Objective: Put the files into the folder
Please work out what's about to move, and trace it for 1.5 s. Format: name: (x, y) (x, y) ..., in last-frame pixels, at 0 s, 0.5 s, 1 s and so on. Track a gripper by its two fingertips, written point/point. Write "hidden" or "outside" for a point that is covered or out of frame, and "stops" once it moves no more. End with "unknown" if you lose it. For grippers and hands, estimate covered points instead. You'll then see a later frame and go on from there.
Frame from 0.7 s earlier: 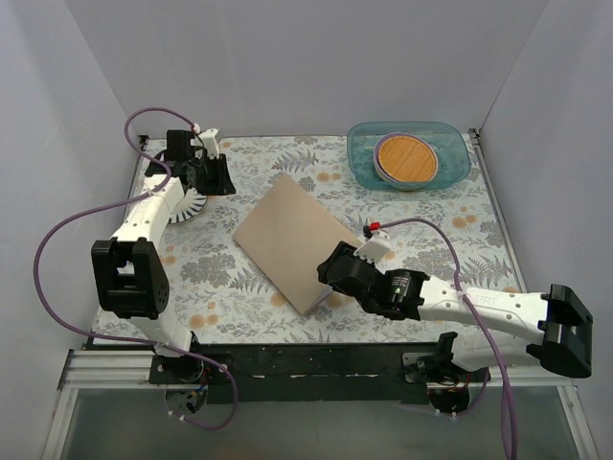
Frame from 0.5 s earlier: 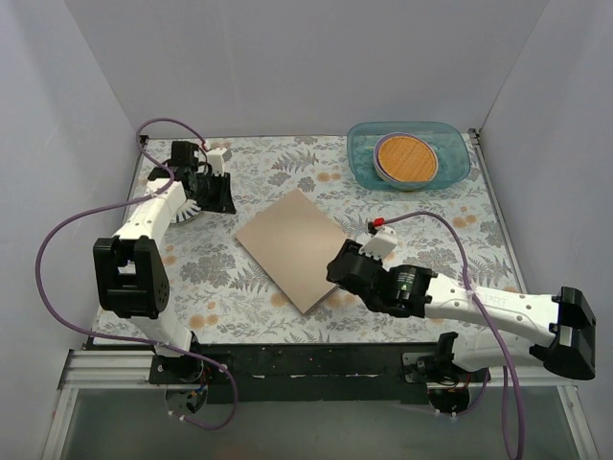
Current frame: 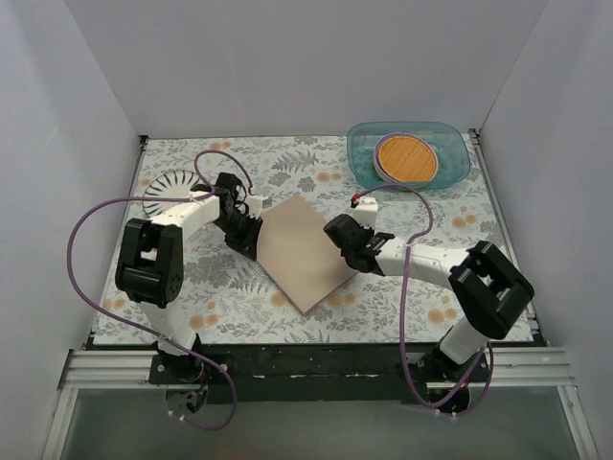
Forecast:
robot's left gripper: (253, 258)/(255, 259) (243, 263)/(245, 264) (259, 232)/(260, 233) (270, 233)/(272, 233)
robot's right gripper: (352, 244)/(358, 244) (351, 246)/(353, 246) (359, 264)/(359, 264) (359, 280)/(359, 280)

